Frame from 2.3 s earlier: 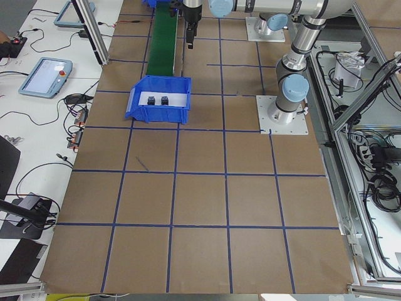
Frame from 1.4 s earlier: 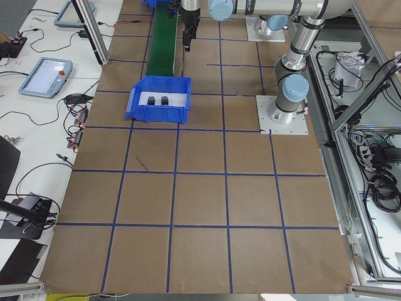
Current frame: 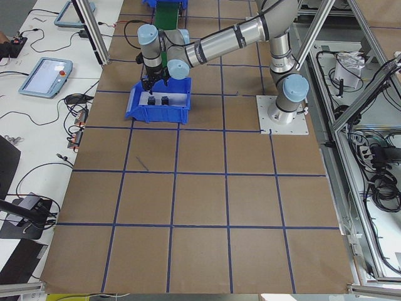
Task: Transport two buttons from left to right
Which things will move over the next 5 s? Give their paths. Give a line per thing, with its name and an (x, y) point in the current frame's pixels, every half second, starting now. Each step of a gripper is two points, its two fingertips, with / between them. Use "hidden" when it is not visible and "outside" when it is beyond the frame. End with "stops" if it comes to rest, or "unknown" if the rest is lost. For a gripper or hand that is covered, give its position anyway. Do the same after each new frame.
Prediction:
yellow-capped push button: (165, 100) (165, 100) (165, 100) (165, 100) (165, 100) (165, 100) (165, 100) (164, 99) (155, 91) (146, 83) (146, 76)
robot's left gripper: (154, 99)/(167, 91) (157, 106)/(169, 98) (159, 107)/(169, 101) (161, 106)/(168, 101) (161, 106)/(168, 101) (161, 106)/(170, 100) (162, 107)/(171, 101) (163, 107)/(172, 102) (160, 101)/(164, 98) (144, 89)/(147, 85) (138, 73)/(140, 69)

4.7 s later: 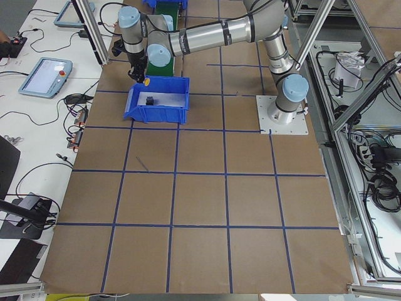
yellow-capped push button: (142, 80) (149, 74) (155, 68) (159, 65) (160, 65) (161, 65) hidden hidden hidden hidden hidden
robot's left gripper: (139, 83)/(142, 78) (139, 69)/(140, 65) (150, 67)/(151, 63) (159, 68)/(159, 65) (159, 68)/(160, 63) (150, 70)/(152, 58) (138, 82)/(147, 71) (140, 95)/(155, 87) (144, 101)/(160, 97) (144, 104)/(159, 100) (145, 105)/(158, 102)

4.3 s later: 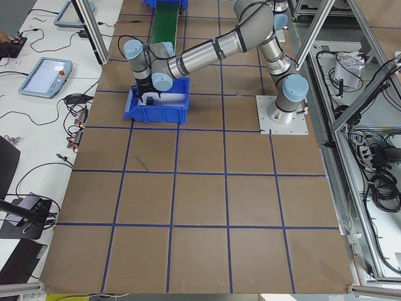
red-capped push button: (150, 101) (150, 99) (149, 97) (149, 92) (151, 76) (152, 60) (156, 64) (160, 67) stops
robot's left gripper: (143, 102)/(159, 99) (144, 105)/(159, 102) (148, 103)/(155, 102) (144, 94)/(150, 90) (144, 81)/(147, 76) (148, 65)/(149, 60) (157, 71)/(158, 66) (158, 74)/(159, 68) (157, 75)/(158, 64) (161, 68)/(162, 57) (172, 57)/(172, 46)

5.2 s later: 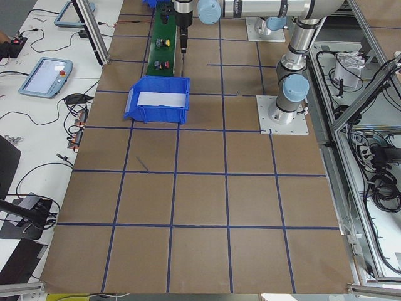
yellow-capped push button: (163, 43) (163, 41) (163, 40) (163, 39) (163, 37) (164, 36) (164, 35) (164, 34) (164, 33) (164, 31) (164, 29)
red-capped push button: (162, 65) (162, 63) (162, 62) (162, 60) (162, 59) (162, 57) (163, 56) (163, 55) (163, 53) (163, 52) (164, 50)
robot's left gripper: (183, 53)/(183, 42) (191, 49)/(191, 37) (195, 52)/(194, 40) (194, 53)/(193, 40) (193, 53)/(191, 40) (194, 53)/(192, 40) (193, 53)/(191, 40) (193, 55)/(192, 42) (192, 57)/(191, 44) stops
robot's right gripper: outside outside outside outside (180, 2)/outside (168, 12)/(171, 4) (162, 17)/(164, 9) (162, 22)/(164, 14) (163, 24)/(165, 16) (163, 27)/(165, 19) (164, 30)/(166, 22)

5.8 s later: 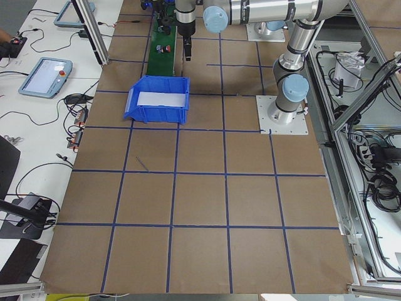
red-capped push button: (164, 48) (164, 47) (164, 45) (164, 44) (164, 43) (164, 41) (164, 40) (164, 39) (164, 38) stops
robot's left gripper: (188, 61)/(187, 48) (187, 63)/(186, 50) (183, 60)/(182, 47) (180, 57)/(181, 44) stops
robot's right gripper: (164, 31)/(165, 26) (162, 28)/(163, 26) (159, 12)/(160, 9) outside outside outside outside outside outside outside outside

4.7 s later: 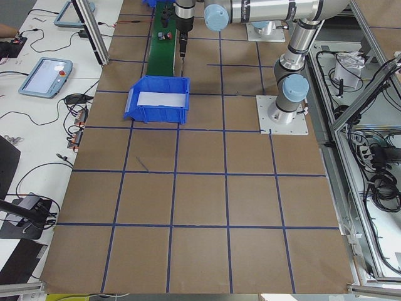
robot's right gripper: outside outside (164, 2)/outside (158, 19)/(158, 10) (158, 30)/(159, 21) (161, 33)/(161, 25) (161, 30)/(161, 26) (157, 9)/(157, 5) outside outside outside

